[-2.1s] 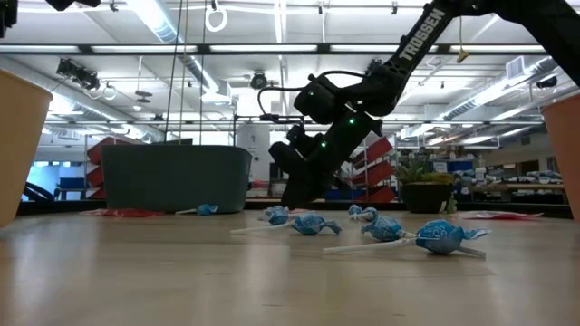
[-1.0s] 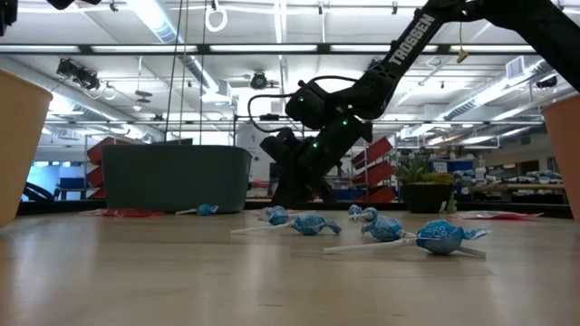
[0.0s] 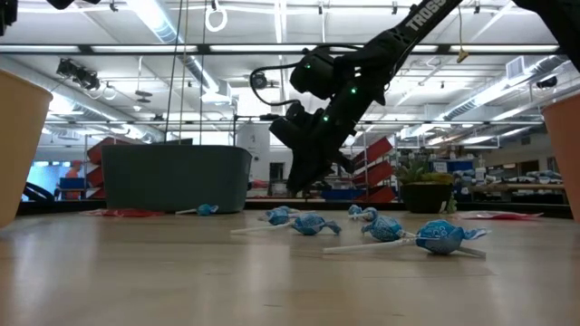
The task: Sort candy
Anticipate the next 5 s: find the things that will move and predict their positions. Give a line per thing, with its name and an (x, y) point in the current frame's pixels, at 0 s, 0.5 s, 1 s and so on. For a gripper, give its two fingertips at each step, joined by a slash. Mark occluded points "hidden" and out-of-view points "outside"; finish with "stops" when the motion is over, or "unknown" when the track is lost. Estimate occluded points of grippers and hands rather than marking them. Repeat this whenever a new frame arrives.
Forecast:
red candy packet: (287, 211) (287, 211) (287, 210) (287, 210) (286, 208) (276, 196) (254, 148) (226, 80) (226, 23) (229, 1) (226, 1)
robot's left gripper: (98, 0)/outside (98, 0)/outside (97, 4)/outside (97, 5)/outside (98, 2)/outside outside (104, 1)/outside (111, 20)/(106, 18) (129, 10)/(124, 8) outside outside
robot's right gripper: (287, 188)/(292, 189) (282, 200)/(297, 204) (290, 216)/(302, 216) (286, 217)/(292, 216) (282, 214)/(286, 214) (274, 195)/(276, 195) (241, 156)/(242, 159) (222, 70)/(221, 74) outside outside outside

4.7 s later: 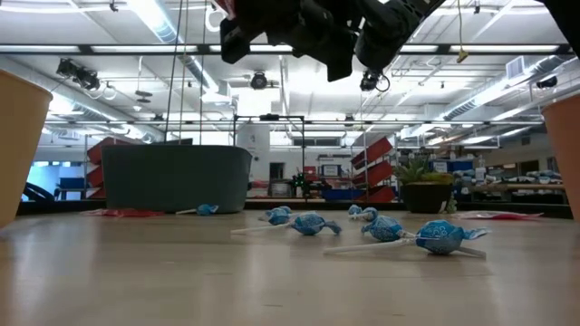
red candy packet: (230, 0) (223, 2) (216, 4) (212, 5) hidden hidden hidden hidden hidden hidden hidden
robot's right gripper: outside outside outside (214, 9)/(205, 22) (224, 88)/(218, 104) (221, 92)/(216, 107) (220, 94)/(215, 108) (217, 93)/(213, 107) (207, 110)/(208, 119) (201, 100)/(207, 103) (187, 114)/(194, 116)

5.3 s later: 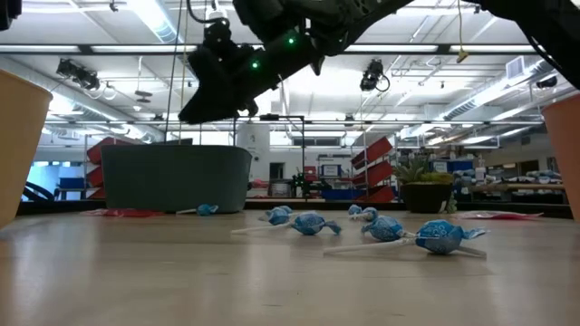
robot's left gripper: outside (117, 22)/(111, 15) (118, 55)/(118, 54) (111, 79)/(111, 79) (114, 137)/(114, 137) (112, 167)/(112, 167) (117, 182)/(117, 182) (116, 192)/(116, 192) (125, 204)/(125, 204) (135, 206)/(135, 206) (140, 214)/(140, 214)
robot's right gripper: (180, 115)/(188, 118) (185, 135)/(192, 135) (275, 137)/(276, 137) (338, 107)/(338, 110) (339, 76)/(339, 81) (337, 71)/(337, 76) (334, 67)/(335, 73) stops

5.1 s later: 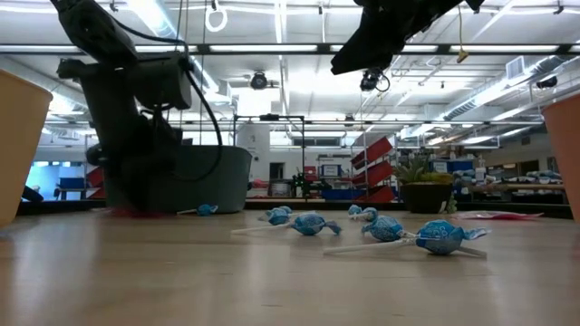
red candy packet: (134, 213) (151, 216) (163, 220) (163, 220) (163, 220) (163, 220) (161, 220) (158, 220) stops
robot's left gripper: (142, 216)/(142, 216) (162, 218)/(162, 218) (180, 204)/(180, 204) (188, 118)/(188, 118) (188, 43)/(188, 43) (176, 8)/(176, 8) (176, 10)/(176, 10) (176, 11)/(176, 11) (177, 13)/(177, 13) (177, 17)/(177, 17) (177, 18)/(177, 18)
robot's right gripper: (332, 65)/(333, 71) (330, 62)/(331, 68) (288, 81)/(289, 85) (236, 121)/(241, 123) (184, 133)/(192, 135) (170, 140)/(183, 145) (168, 150)/(189, 154) (168, 186)/(189, 184) (167, 221)/(190, 217) (175, 225)/(191, 222) (177, 223)/(186, 221)

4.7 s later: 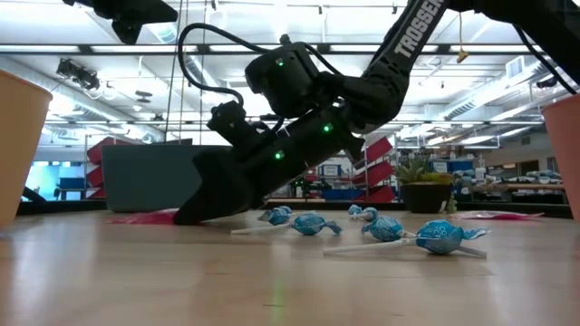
red candy packet: (157, 217) (153, 206) (147, 179) (148, 115) (159, 79) (169, 41) (179, 3) (182, 4) (182, 3) (178, 4) (148, 7)
robot's left gripper: (177, 17)/(177, 17) (177, 17)/(177, 17) (179, 10)/(179, 10) (179, 8)/(179, 8) outside (145, 15)/(143, 14) (166, 31)/(151, 26) (176, 17)/(162, 11) (187, 9)/(176, 3) (182, 8)/(182, 8) (144, 14)/(144, 14)
robot's right gripper: (176, 223)/(188, 221) (178, 219)/(185, 217) (173, 181)/(177, 181) (176, 121)/(176, 121) (190, 84)/(190, 84) (215, 15)/(215, 15) (212, 2)/(212, 2) (213, 3)/(213, 3) (212, 1)/(212, 1) (213, 6)/(217, 17) (246, 73)/(254, 86)

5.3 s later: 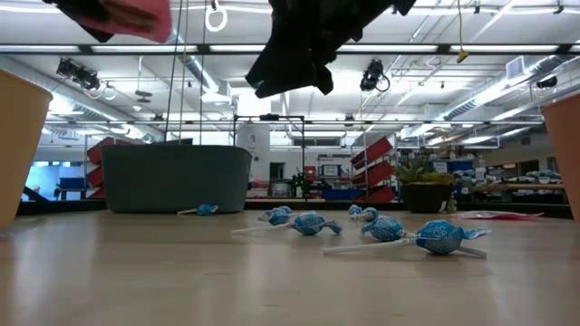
red candy packet: (126, 15) (59, 5) hidden hidden hidden hidden hidden hidden hidden hidden hidden
robot's left gripper: (107, 20)/(107, 20) outside outside outside outside outside outside outside outside outside outside
robot's right gripper: (249, 82)/(257, 93) (257, 96)/(265, 106) (256, 96)/(264, 105) (256, 94)/(264, 103) (251, 87)/(259, 97) (247, 82)/(255, 92) (243, 72)/(251, 84) stops

